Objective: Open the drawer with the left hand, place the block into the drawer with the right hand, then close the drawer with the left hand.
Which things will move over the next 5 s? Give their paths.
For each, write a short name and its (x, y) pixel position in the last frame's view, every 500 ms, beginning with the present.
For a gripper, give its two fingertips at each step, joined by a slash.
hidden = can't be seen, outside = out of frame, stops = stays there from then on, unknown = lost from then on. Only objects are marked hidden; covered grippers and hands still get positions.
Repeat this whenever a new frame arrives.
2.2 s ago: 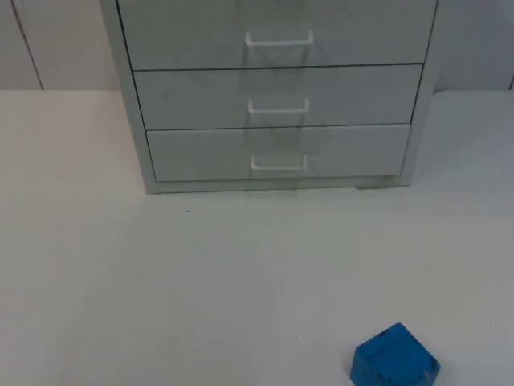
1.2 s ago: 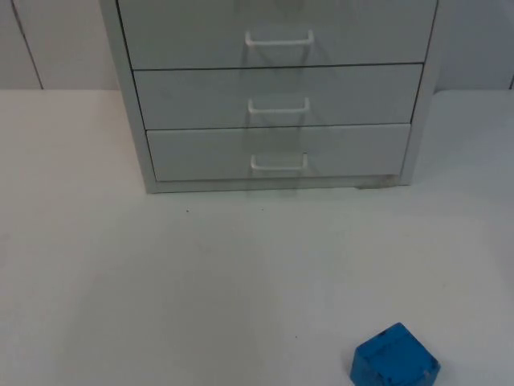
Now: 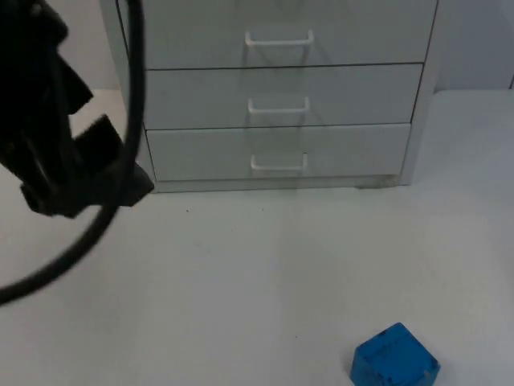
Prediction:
gray drawer with white handle: (279, 153) (279, 153) (279, 153) (279, 153) (279, 153) (279, 153) (279, 155) (282, 168) (285, 189) (288, 209) (288, 209)
robot's left gripper: (86, 118)/(128, 188) (205, 171)/(208, 237) (282, 176)/(276, 232) (296, 157)/(294, 205) (295, 167)/(293, 212) (290, 164)/(289, 204) (282, 181)/(282, 185) (292, 218)/(292, 222) (293, 283)/(294, 287) (297, 306)/(297, 311) (298, 299)/(298, 330)

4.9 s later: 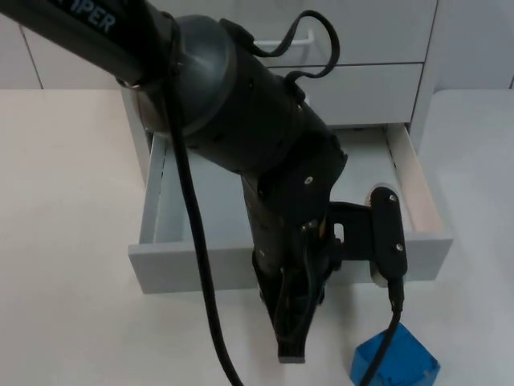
robot's left gripper: (298, 302)/(298, 320) (302, 297)/(304, 342) (305, 272)/(308, 318) (289, 265)/(301, 311) (206, 196)/(240, 217) (37, 216)/(83, 221) outside outside outside outside outside
robot's right gripper: outside outside outside outside outside outside outside outside outside outside (434, 338)/outside

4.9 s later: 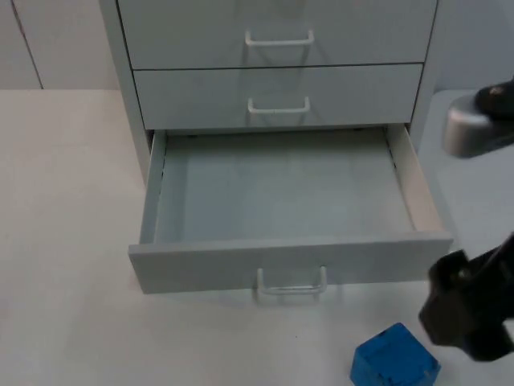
blue block: (395, 360) (395, 360) hidden (391, 320) (396, 188) (377, 156) (309, 187) (302, 198) (296, 208) stops
robot's right gripper: (452, 322)/outside (378, 384)/(457, 341) outside/(425, 358) (381, 314)/(425, 292) (395, 189)/(444, 171) (359, 154)/(404, 147) (297, 187)/(336, 179) (286, 214)/(323, 205) (277, 165)/(335, 157) (332, 179)/(398, 169) (395, 245)/(463, 229)

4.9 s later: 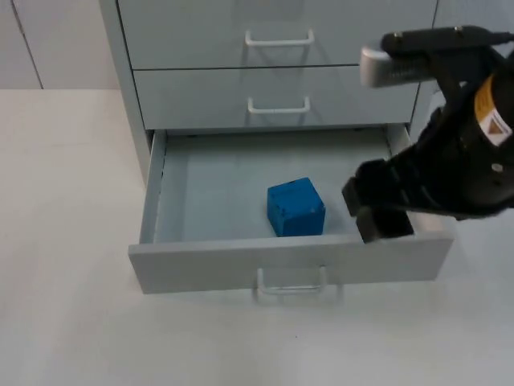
robot's left gripper: outside outside outside outside outside outside (131, 192)/(131, 192) (265, 211)/(265, 211) (269, 246)/(269, 246) (276, 277)/(276, 277) (286, 273)/(286, 273)
robot's right gripper: (383, 227)/(452, 213) (483, 228)/outside outside outside outside outside outside outside outside outside outside

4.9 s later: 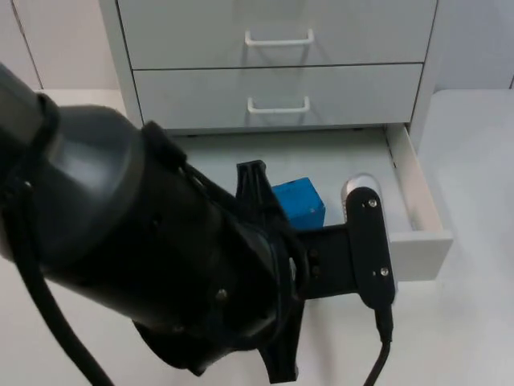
gray drawer with white handle: (288, 209) (288, 209) (286, 201) (283, 190) (281, 176) (279, 161) (278, 152) stops
blue block: (296, 208) (296, 208) (293, 195) (292, 187) hidden hidden hidden hidden hidden hidden hidden
robot's left gripper: (285, 270)/(285, 270) (274, 282)/(274, 282) (280, 265)/(280, 265) (280, 220)/(280, 220) (278, 191)/(278, 191) (267, 177)/(267, 177) (262, 160)/(262, 160) (243, 157)/(243, 157) (253, 185)/(253, 185) (259, 233)/(259, 233) (156, 197)/(156, 197)

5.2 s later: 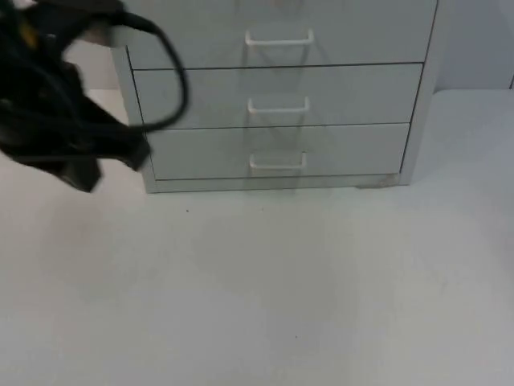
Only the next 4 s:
robot's left gripper: (75, 182)/(75, 182) outside outside outside outside outside outside outside outside

